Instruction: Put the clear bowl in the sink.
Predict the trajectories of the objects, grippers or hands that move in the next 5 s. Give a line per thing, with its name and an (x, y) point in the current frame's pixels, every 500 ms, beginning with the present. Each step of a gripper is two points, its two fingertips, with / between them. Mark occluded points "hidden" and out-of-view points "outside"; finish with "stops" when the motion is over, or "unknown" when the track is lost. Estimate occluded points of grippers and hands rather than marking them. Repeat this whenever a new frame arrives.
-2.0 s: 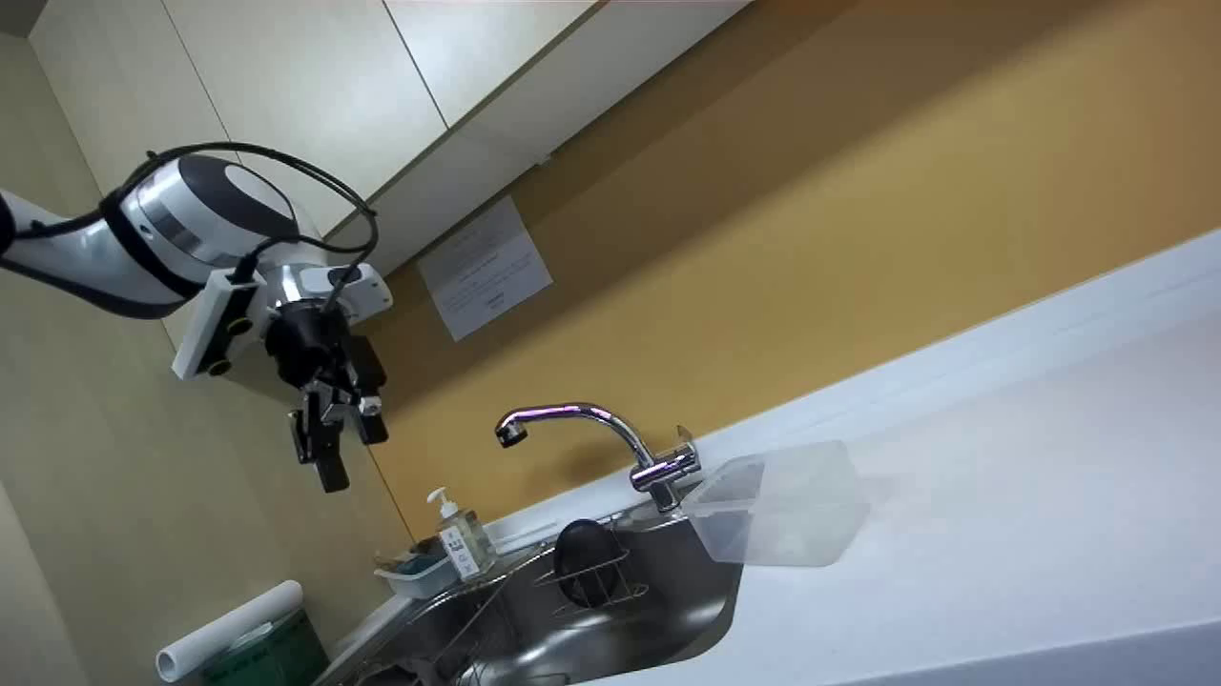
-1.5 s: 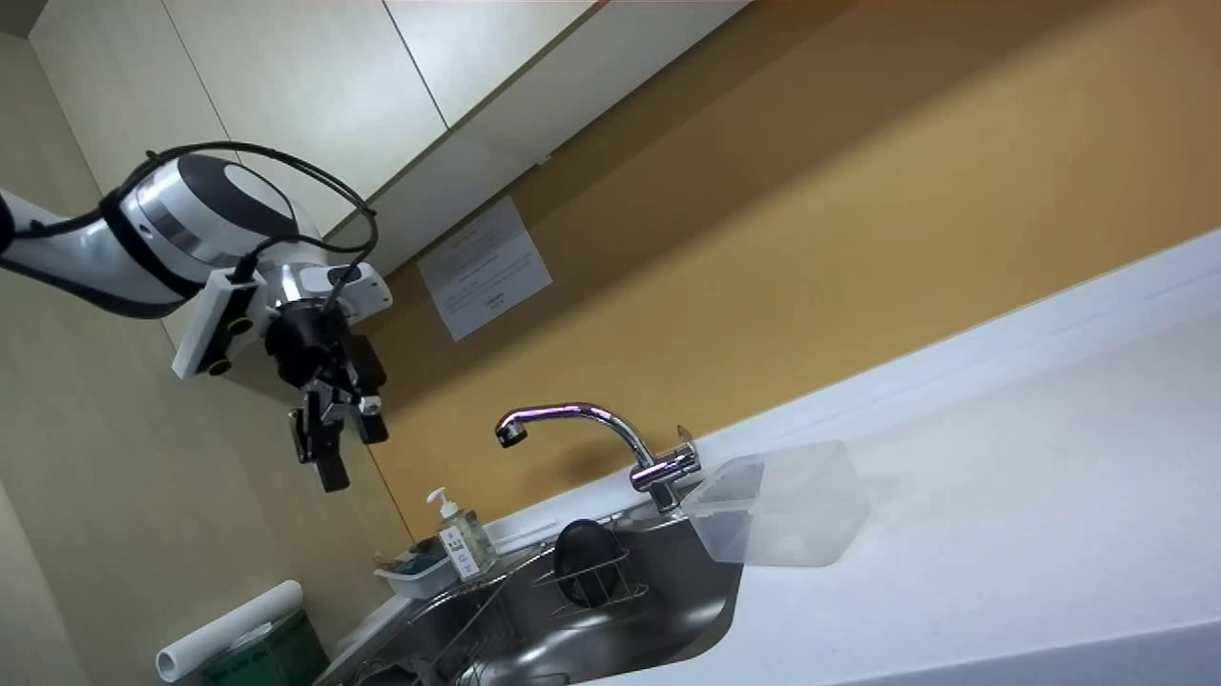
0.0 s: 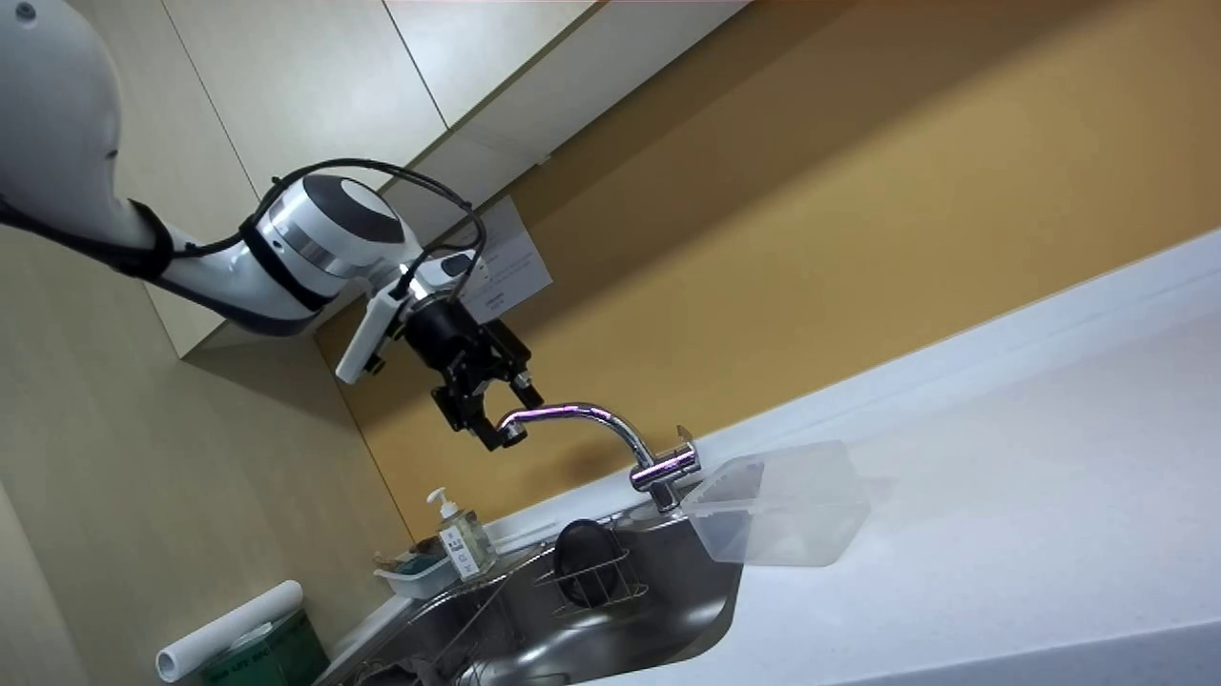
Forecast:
clear plastic bowl: (776, 505) (776, 505) (776, 505) (776, 505) (776, 505) (776, 505) (778, 505) (781, 505) (779, 491) (739, 466) (670, 478)
gripper: (538, 407)/(500, 444) (546, 413)/(506, 448) (630, 421)/(582, 444) (669, 454)/(624, 471) (677, 462)/(632, 479) (713, 479)/(666, 491) (724, 483)/(685, 491) (720, 490)/(706, 493) (716, 487)/(708, 489) (684, 452)/(677, 456) (600, 496)/(593, 501)

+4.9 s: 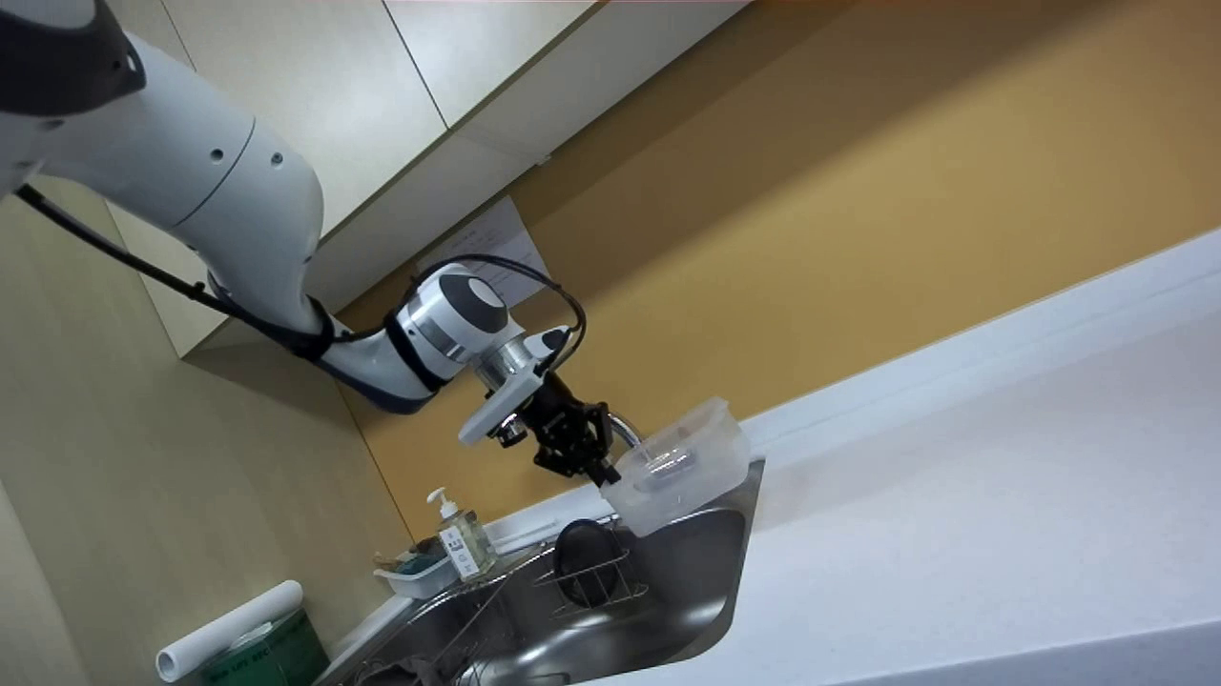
clear plastic bowl: (679, 469) (645, 502) (626, 524) (624, 549) (635, 568) (647, 586) (657, 603) (663, 617) (666, 625) (673, 626) (677, 626)
gripper: (621, 479)/(614, 484) (568, 527)/(560, 533) (567, 539)/(559, 545) (557, 566)/(549, 572) (562, 583)/(554, 589) (586, 601)/(578, 607) (604, 618)/(597, 623) (612, 634)/(604, 639) (617, 640)/(609, 645) (624, 644)/(616, 649) (632, 646)/(624, 650)

